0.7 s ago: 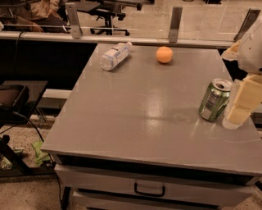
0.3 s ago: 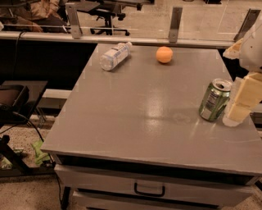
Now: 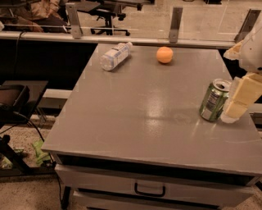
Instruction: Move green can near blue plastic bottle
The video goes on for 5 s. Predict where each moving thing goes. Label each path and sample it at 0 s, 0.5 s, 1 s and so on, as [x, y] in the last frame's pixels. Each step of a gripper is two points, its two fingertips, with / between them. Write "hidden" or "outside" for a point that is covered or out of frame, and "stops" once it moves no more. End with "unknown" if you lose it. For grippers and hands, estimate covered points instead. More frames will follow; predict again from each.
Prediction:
green soda can: [215, 100] [215, 100] [215, 100] [215, 100] [215, 100] [215, 100] [215, 100] [204, 94] [192, 88] [177, 81] [159, 75]
robot gripper: [226, 119]/[225, 55] [221, 117]/[221, 59] [220, 114]/[222, 62] [222, 115]/[224, 64] [221, 116]/[223, 66] [219, 114]/[219, 71] [212, 107]/[213, 81] [200, 99]/[202, 75] [188, 91]/[191, 69] [172, 83]/[176, 63] [154, 76]/[159, 57]

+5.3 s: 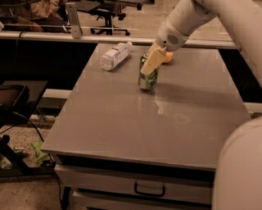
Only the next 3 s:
green soda can: [149, 72] [138, 68] [131, 62] [125, 60] [121, 61] [120, 61] [118, 62]
robot gripper: [144, 73]/[148, 55] [133, 68]/[137, 51] [125, 63]/[130, 46] [119, 61]/[124, 45] [115, 62]/[120, 46] [114, 66]/[120, 44] [113, 69]/[120, 42]

